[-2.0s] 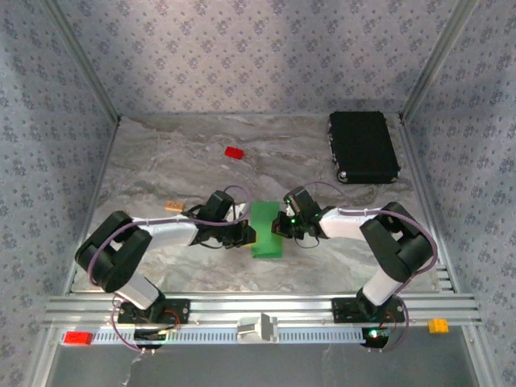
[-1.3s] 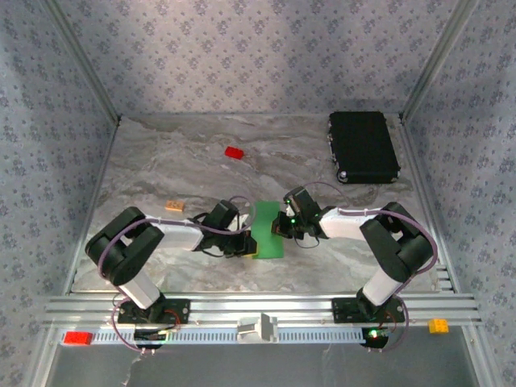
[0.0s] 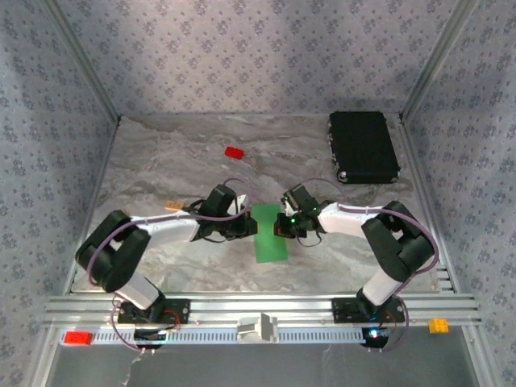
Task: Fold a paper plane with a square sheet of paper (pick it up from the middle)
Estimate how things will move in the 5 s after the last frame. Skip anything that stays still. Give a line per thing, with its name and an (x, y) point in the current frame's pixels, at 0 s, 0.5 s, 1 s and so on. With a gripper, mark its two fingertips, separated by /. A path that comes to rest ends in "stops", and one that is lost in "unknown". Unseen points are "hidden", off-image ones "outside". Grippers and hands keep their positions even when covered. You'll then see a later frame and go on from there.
robot's left gripper: (258, 231)/(258, 231) (260, 237)/(260, 237) (264, 217)/(264, 216) (262, 211)/(262, 211) stops
robot's right gripper: (276, 233)/(276, 233) (276, 233)/(277, 233) (277, 233)/(277, 233) (276, 233)/(277, 233) (275, 232)/(278, 232) (285, 238)/(294, 242) (283, 252)/(291, 256) (281, 251)/(289, 256) (282, 252)/(290, 256) (280, 250)/(288, 254) (275, 243)/(282, 247)

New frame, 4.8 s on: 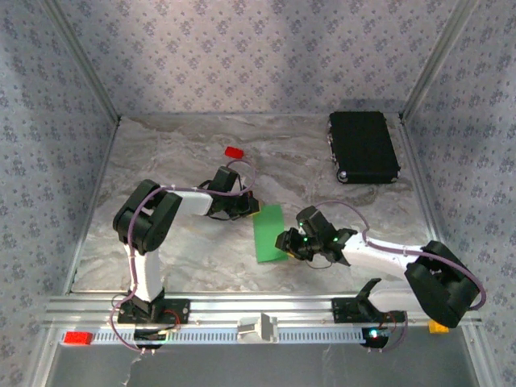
robot's left gripper: (260, 211)/(260, 211) (260, 211)/(260, 211) (260, 211)/(260, 211) (260, 212)/(260, 212) (261, 211)/(266, 208) (261, 209)/(268, 208) (263, 232)/(271, 235) (263, 245)/(275, 255) (273, 248)/(285, 262) (274, 244)/(282, 253) (278, 248)/(278, 248)
robot's right gripper: (277, 245)/(284, 249) (274, 240)/(281, 245) (276, 237)/(280, 241) (277, 237)/(281, 240) (279, 237)/(280, 237) (282, 230)/(284, 232) (276, 226)/(278, 228) (277, 229)/(278, 230) stops

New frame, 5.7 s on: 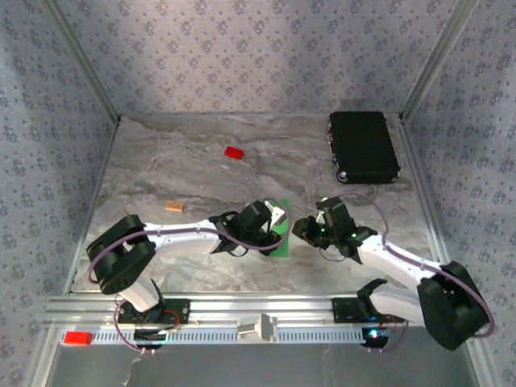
robot's left gripper: (279, 241)/(279, 241) (276, 241)/(276, 241) (279, 241)/(279, 241) (279, 241)/(279, 241) (274, 236)/(274, 237) (269, 234)/(269, 234) (269, 237)/(269, 237) stops
robot's right gripper: (293, 229)/(298, 232) (282, 244)/(283, 244) (290, 244)/(292, 244) (286, 239)/(288, 240) (287, 243)/(289, 243) (287, 243)/(289, 244) stops

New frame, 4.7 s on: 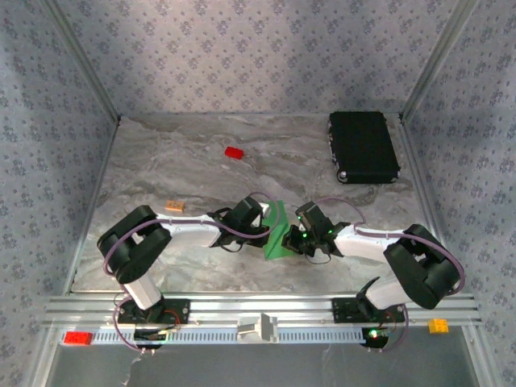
robot's right gripper: (284, 244)/(285, 245) (284, 244)/(285, 245) (284, 244)/(285, 245) (284, 244)/(285, 245) (284, 244)/(285, 245) (285, 241)/(287, 242) (277, 231)/(277, 231) (276, 235)/(277, 235) (280, 232)/(281, 232) (285, 229)/(285, 230) (280, 222)/(281, 223)

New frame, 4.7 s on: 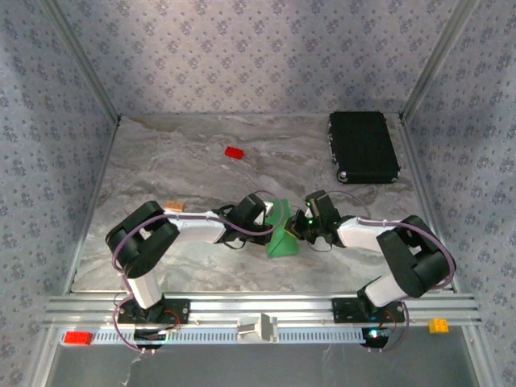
robot's left gripper: (270, 236)/(270, 236) (270, 236)/(270, 236) (270, 236)/(270, 236) (270, 236)/(270, 236) (269, 236)/(270, 236) (264, 228)/(270, 229) (276, 244)/(278, 244) (278, 245)/(279, 245) (276, 250)/(278, 250) (274, 254)/(275, 254) (270, 256)/(271, 256)

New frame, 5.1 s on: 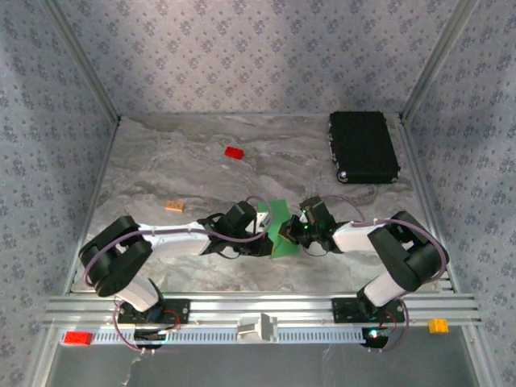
robot's left gripper: (273, 251)/(273, 251) (275, 249)/(275, 249) (275, 250)/(275, 250) (273, 250)/(273, 250) (271, 250)/(271, 250) (270, 250)/(270, 250) (270, 250)/(270, 250) (269, 251)/(269, 251) (277, 243)/(277, 243) (270, 248)/(270, 248) (262, 256)/(262, 256)
robot's right gripper: (280, 232)/(281, 233) (280, 232)/(281, 232) (278, 233)/(280, 234) (283, 234)/(285, 235) (296, 221)/(297, 222) (281, 230)/(282, 231) (287, 217)/(288, 218) (279, 231)/(279, 231) stops

